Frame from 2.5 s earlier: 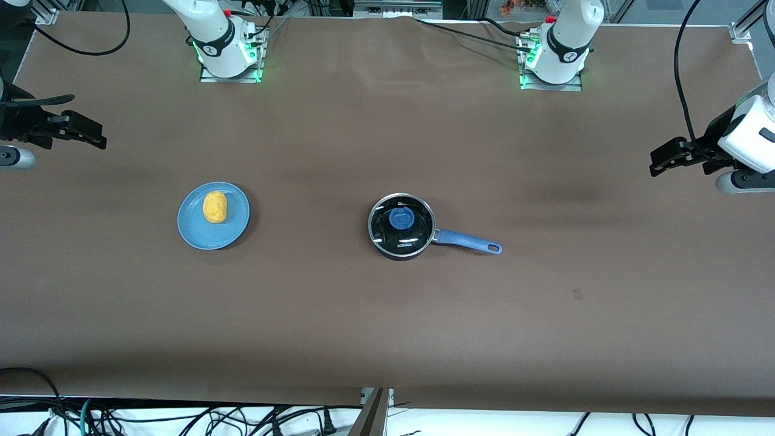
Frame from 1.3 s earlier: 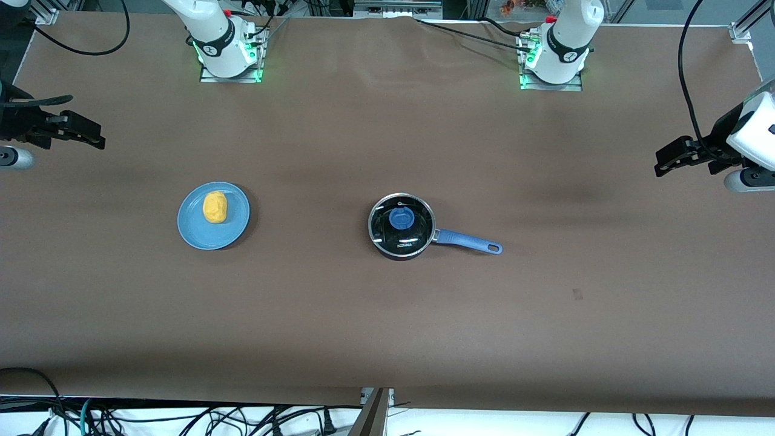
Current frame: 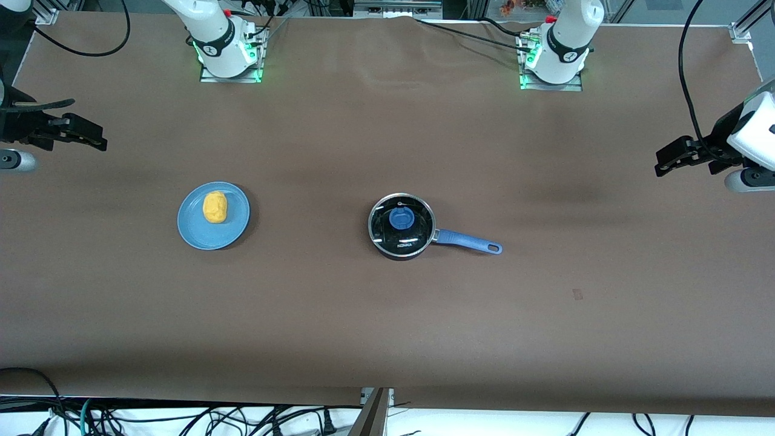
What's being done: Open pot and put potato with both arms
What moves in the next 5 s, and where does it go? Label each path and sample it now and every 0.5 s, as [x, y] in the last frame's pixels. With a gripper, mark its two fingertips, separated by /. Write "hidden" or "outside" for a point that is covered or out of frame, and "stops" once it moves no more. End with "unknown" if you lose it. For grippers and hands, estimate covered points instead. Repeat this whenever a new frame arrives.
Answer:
robot's left gripper: [658, 172]/[708, 169] [658, 172]/[708, 169] [657, 172]/[706, 169] [599, 178]/[642, 173] [477, 201]/[515, 193] [399, 203]/[432, 194] [386, 213]/[420, 205] [386, 221]/[419, 213] [387, 224]/[419, 216] [389, 226]/[411, 220] [392, 228]/[414, 223]
robot's right gripper: [55, 146]/[103, 147] [55, 146]/[104, 147] [62, 152]/[110, 152] [80, 170]/[125, 169] [120, 204]/[159, 203] [169, 214]/[204, 216] [192, 208]/[223, 210] [199, 208]/[229, 210] stops

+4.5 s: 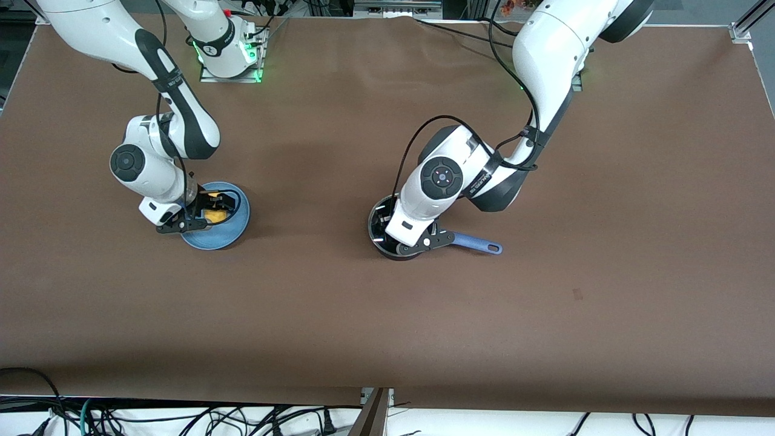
yellow potato: [216, 207] [215, 207] [214, 208] [230, 214] [313, 216] [380, 211] [401, 217] [405, 223] stops
glass lid with blue knob: [401, 224] [411, 225] [431, 224] [524, 237] [585, 229] [586, 251] [595, 263] stops
robot's left gripper: [389, 226]/[411, 220] [393, 228]/[414, 223] [417, 224]/[441, 220] [513, 237]/[538, 237] [577, 226]/[599, 230] [576, 250]/[597, 253] [590, 263]/[611, 265] [605, 264]/[636, 266] [633, 241]/[670, 245] [657, 202]/[701, 209] [628, 182]/[677, 194]
robot's right gripper: [200, 214]/[230, 211] [201, 213]/[230, 210] [207, 215]/[225, 213] [220, 222]/[240, 219] [302, 221]/[323, 221] [373, 215]/[394, 216] [390, 223]/[410, 223] [393, 223]/[412, 224] [385, 226]/[417, 226] [332, 228]/[369, 228] [212, 216]/[255, 212]

